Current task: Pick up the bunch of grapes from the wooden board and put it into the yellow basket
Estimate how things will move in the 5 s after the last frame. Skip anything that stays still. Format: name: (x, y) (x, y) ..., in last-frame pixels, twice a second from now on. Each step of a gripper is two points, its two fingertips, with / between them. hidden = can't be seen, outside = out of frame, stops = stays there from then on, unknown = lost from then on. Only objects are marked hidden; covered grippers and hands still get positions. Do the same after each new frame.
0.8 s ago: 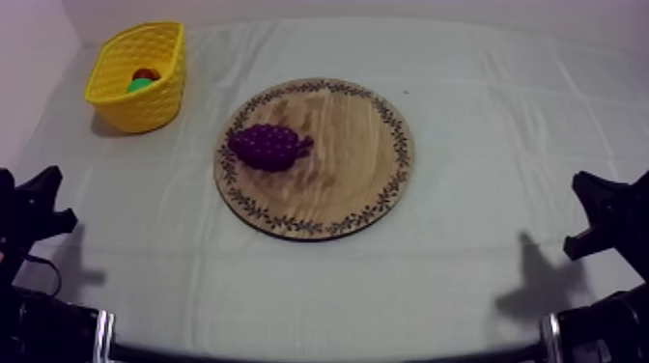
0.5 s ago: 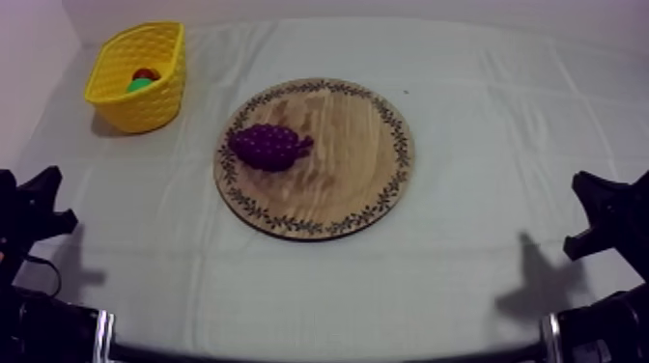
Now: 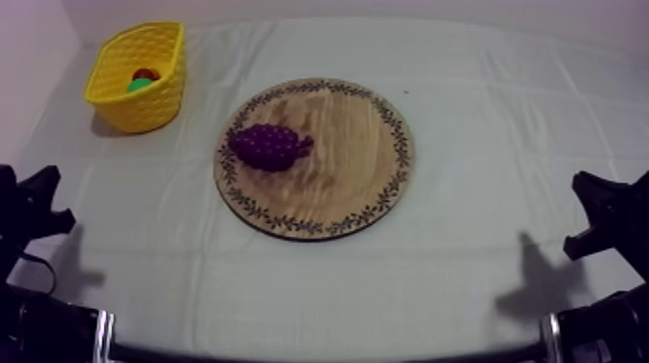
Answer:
purple bunch of grapes: (269, 147) (269, 147) (269, 147) (269, 147) (269, 147) (269, 147) (269, 147) (269, 145) (269, 143) (267, 141) (253, 128)
robot's left gripper: (59, 175)/(60, 175) (55, 109)/(55, 109) (114, 35)/(114, 35) (195, 53)/(195, 53) (239, 67)/(239, 67) (220, 72)/(252, 118) (223, 87)/(252, 143) (244, 104)/(263, 158) (262, 116)/(279, 168) (267, 127)/(279, 163) (246, 116)/(259, 151)

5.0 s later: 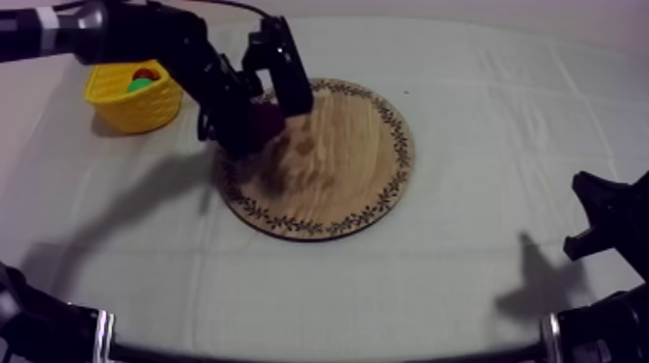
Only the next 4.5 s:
purple bunch of grapes: (253, 128) (177, 115) (140, 26) (126, 14) (132, 37) (141, 54) (146, 62) stops
robot's left gripper: (246, 116)/(259, 151) (167, 110)/(190, 142) (127, 23)/(162, 31) (115, 19)/(149, 20) (124, 49)/(155, 50) (116, 51)/(159, 53) (96, 28)/(133, 23) (58, 10)/(61, 9) (40, 89)/(40, 89) (55, 161)/(55, 161)

